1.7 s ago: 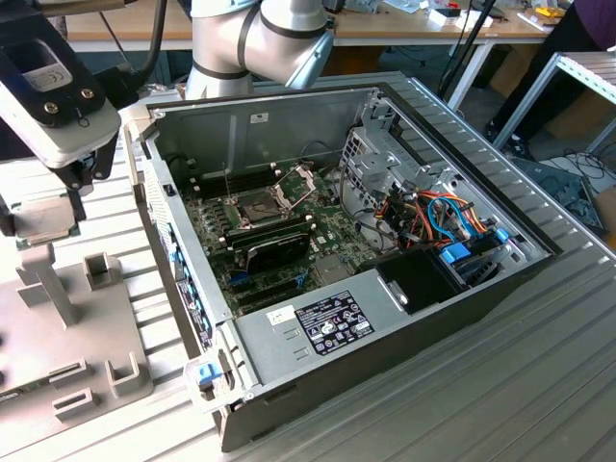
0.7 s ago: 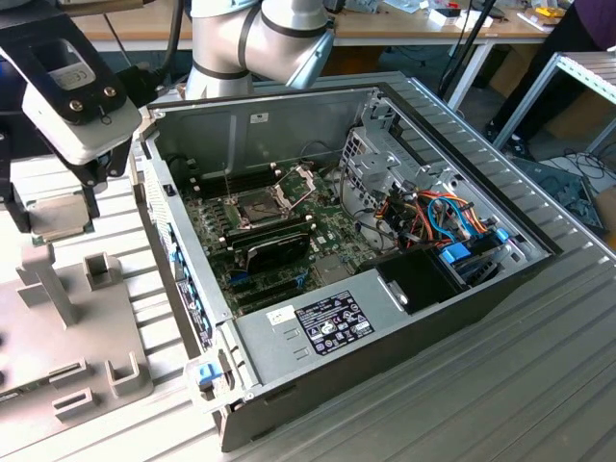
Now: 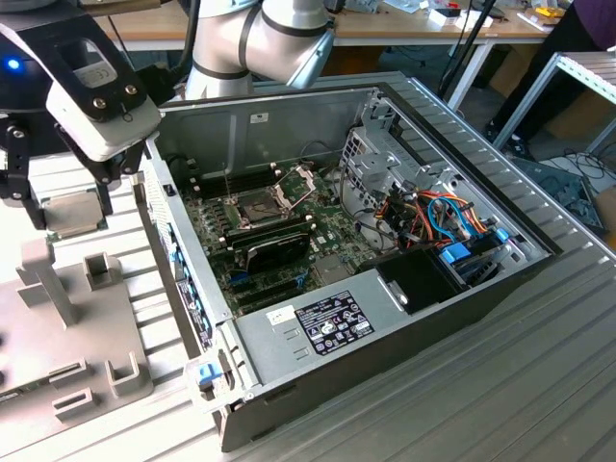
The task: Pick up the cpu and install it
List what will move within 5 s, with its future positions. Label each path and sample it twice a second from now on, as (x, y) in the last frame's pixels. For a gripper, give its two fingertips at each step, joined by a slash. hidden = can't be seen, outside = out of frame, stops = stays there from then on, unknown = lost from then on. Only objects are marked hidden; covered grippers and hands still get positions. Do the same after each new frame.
silver square CPU: (73, 215) (85, 213) (96, 210) (105, 208) (107, 208) (118, 206) (145, 200) (172, 194) (193, 189) (208, 187) (222, 184)
gripper: (107, 211)/(50, 224) (116, 209)/(60, 222) (126, 207)/(71, 219) (134, 205)/(80, 217) (134, 205)/(81, 217) (158, 200)/(107, 211) (191, 193)/(144, 203) (203, 190)/(157, 200) (216, 187)/(172, 197) (226, 185)/(183, 195) (239, 182)/(196, 192)

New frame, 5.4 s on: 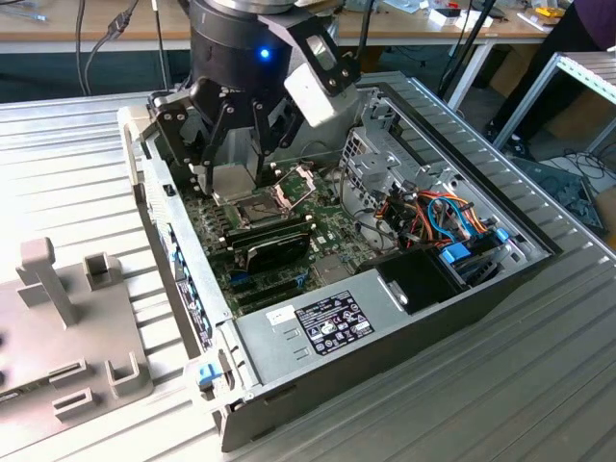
silver square CPU: (232, 182) (244, 180) (256, 178) (269, 175) (279, 173) (290, 171) (301, 169) (310, 167) (317, 165) stops
gripper: (251, 179)/(210, 189) (264, 176)/(225, 185) (275, 174)/(236, 183) (284, 172)/(247, 180) (294, 170)/(257, 178) (302, 168)/(266, 176) (314, 165)/(279, 173) (324, 163)/(290, 171) (332, 161)/(299, 169) stops

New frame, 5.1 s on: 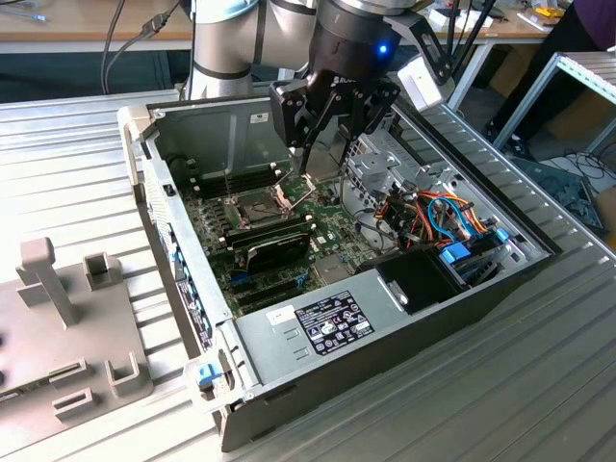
silver square CPU: (321, 165) (318, 161) (315, 157) (312, 153) (309, 149) (304, 144) (299, 140) (294, 135) (291, 132) (287, 128) (283, 124)
gripper: (333, 161)/(300, 169) (332, 159)/(299, 167) (329, 156)/(296, 163) (325, 151)/(293, 158) (321, 146)/(289, 153) (316, 141)/(284, 147) (311, 136)/(279, 142) (306, 130)/(274, 136) (303, 127)/(271, 133) (299, 124)/(268, 129) (295, 120)/(264, 125)

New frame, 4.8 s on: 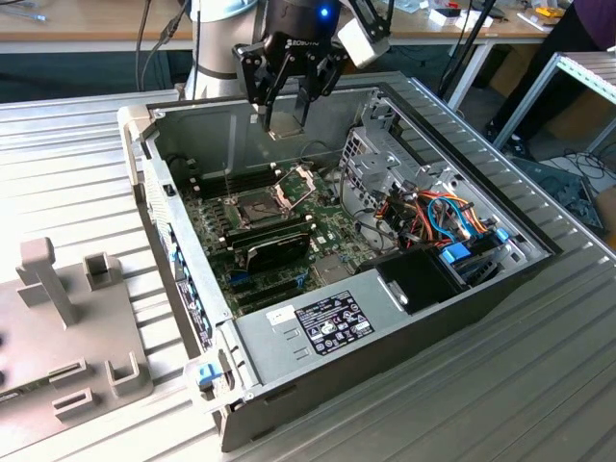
silver square CPU: (284, 125) (281, 124) (279, 125) (278, 126) (278, 126) (278, 127) (278, 127) (278, 128) (277, 135) (276, 142) (275, 148)
gripper: (296, 121)/(266, 126) (294, 119)/(263, 124) (292, 119)/(261, 124) (291, 123)/(261, 127) (291, 123)/(261, 127) (291, 123)/(260, 127) (291, 123)/(260, 128) (291, 123)/(260, 128) (290, 128)/(260, 132) (289, 136)/(259, 140) (287, 143)/(258, 148)

